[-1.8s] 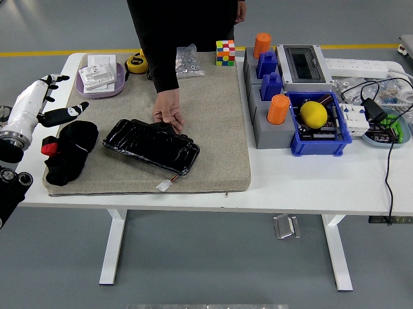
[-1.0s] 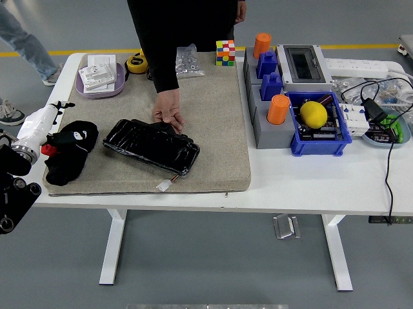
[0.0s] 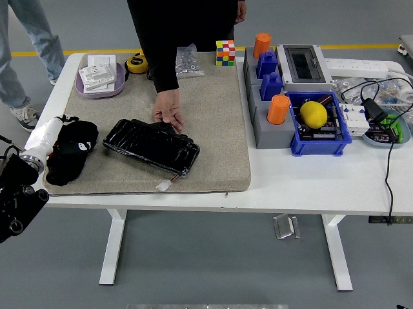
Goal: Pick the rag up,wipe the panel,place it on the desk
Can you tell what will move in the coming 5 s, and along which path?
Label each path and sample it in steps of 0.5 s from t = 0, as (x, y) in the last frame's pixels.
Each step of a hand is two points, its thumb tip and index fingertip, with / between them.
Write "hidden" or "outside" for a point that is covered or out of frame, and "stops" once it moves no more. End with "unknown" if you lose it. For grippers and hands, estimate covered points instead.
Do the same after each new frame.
black rag with red patch: (70, 153) (70, 154) (70, 153) (70, 149) (81, 135) (101, 133) (125, 142) (145, 149) (164, 155) (175, 158) (165, 155)
left robot hand: (93, 147)/(78, 119) (89, 151)/(74, 124) (88, 148)/(72, 123) (87, 144)/(70, 119) (98, 131)/(81, 104) (118, 131)/(104, 101) (141, 142)/(131, 111) (162, 149)/(156, 118) (181, 156)/(179, 125) (191, 159)/(191, 128) (181, 155)/(177, 124)
right robot hand: (408, 308)/(398, 306) (408, 308)/(398, 306) (409, 308)/(399, 305) (409, 308)/(400, 304) (409, 308)/(399, 304) (409, 308)/(399, 304) (410, 308)/(401, 306) (411, 308)/(404, 307) stops

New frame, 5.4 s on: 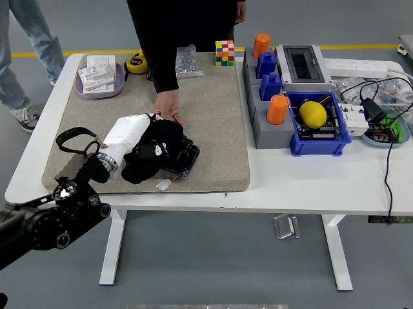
black rag with red patch: (152, 151) (136, 146) (115, 142) (103, 137) (111, 138) (137, 145) (156, 155) (169, 161) (163, 158) (140, 149) (116, 142)
left robot hand: (168, 151)/(162, 120) (151, 147)/(143, 116) (131, 142)/(122, 111) (121, 137)/(110, 106) (128, 138)/(118, 106) (154, 145)/(148, 114) (172, 156)/(170, 124) (185, 163)/(184, 131) (179, 160)/(177, 128) (155, 149)/(150, 118) (132, 142)/(124, 111)

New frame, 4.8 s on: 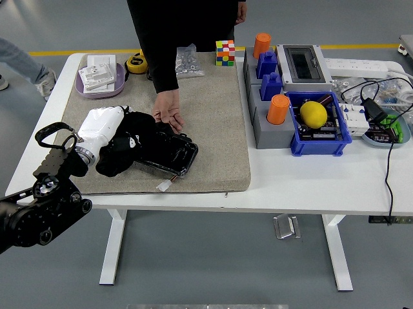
black rag with red patch: (125, 144) (102, 139) (104, 138) (131, 148) (153, 157) (164, 159) (169, 160) (156, 154) (144, 152) (129, 149) (112, 146)
left robot hand: (141, 144)/(133, 113) (119, 139)/(110, 108) (121, 138)/(112, 107) (148, 148)/(142, 117) (169, 158)/(168, 125) (180, 161)/(180, 129) (184, 162)/(186, 130) (172, 157)/(173, 124) (160, 154)/(159, 122) (145, 150)/(142, 118) (128, 146)/(124, 115)

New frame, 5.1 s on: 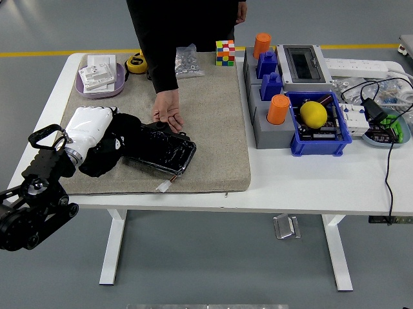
black rag with red patch: (109, 145) (88, 144) (72, 145) (67, 146) (67, 151) stops
left robot hand: (125, 145)/(121, 114) (103, 144)/(97, 114) (88, 144)/(79, 114) (83, 144)/(71, 115) (83, 148)/(70, 120) (84, 150)/(70, 122) (88, 143)/(71, 117) (91, 123)/(72, 99) (93, 95)/(73, 75) (83, 74)/(64, 61) (64, 66)/(57, 58)

